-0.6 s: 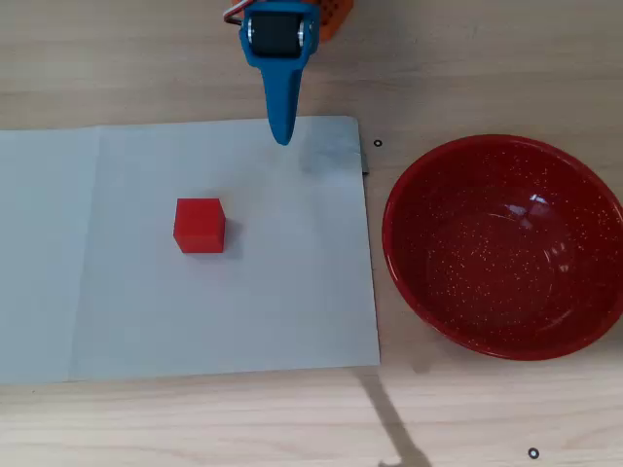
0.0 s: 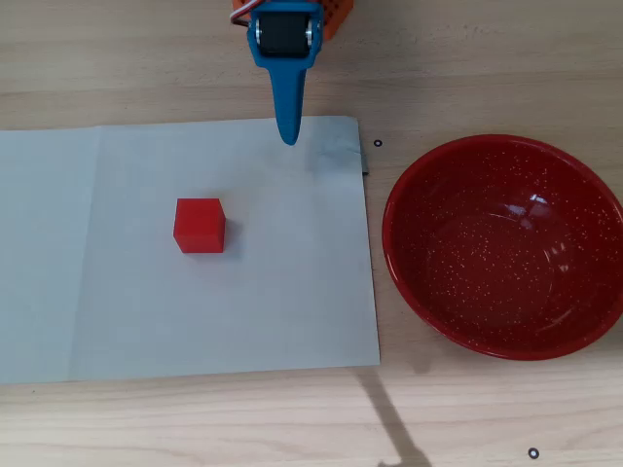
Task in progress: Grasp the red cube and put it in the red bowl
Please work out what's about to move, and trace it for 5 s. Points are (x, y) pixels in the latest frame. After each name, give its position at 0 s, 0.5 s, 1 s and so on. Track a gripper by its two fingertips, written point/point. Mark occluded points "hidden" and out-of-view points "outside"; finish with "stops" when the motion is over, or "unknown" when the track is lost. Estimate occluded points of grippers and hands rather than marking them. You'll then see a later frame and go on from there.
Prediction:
blue robot gripper: (290, 143)/(290, 139) (274, 109)/(274, 106) (258, 76)/(259, 73) (225, 79)/(227, 74) (197, 168)/(200, 126) (195, 242)/(195, 162) (195, 272)/(193, 178) (194, 289)/(192, 189) (193, 306)/(191, 199) (195, 254)/(191, 197) (195, 256)/(190, 196)

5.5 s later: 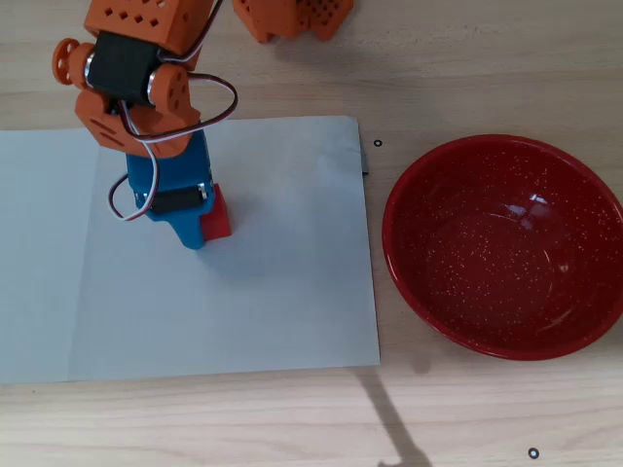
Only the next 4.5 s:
red cube: (204, 213) (245, 182) (332, 207) (430, 246) (529, 284) (513, 279) stops
blue robot gripper: (195, 247)/(191, 194) (234, 220)/(229, 160) (322, 222)/(303, 164) (422, 232)/(387, 179) (522, 242)/(470, 194) (407, 131)/(403, 125) (305, 74)/(305, 71) (306, 132)/(306, 129) (309, 148)/(309, 143) (297, 144)/(297, 140)

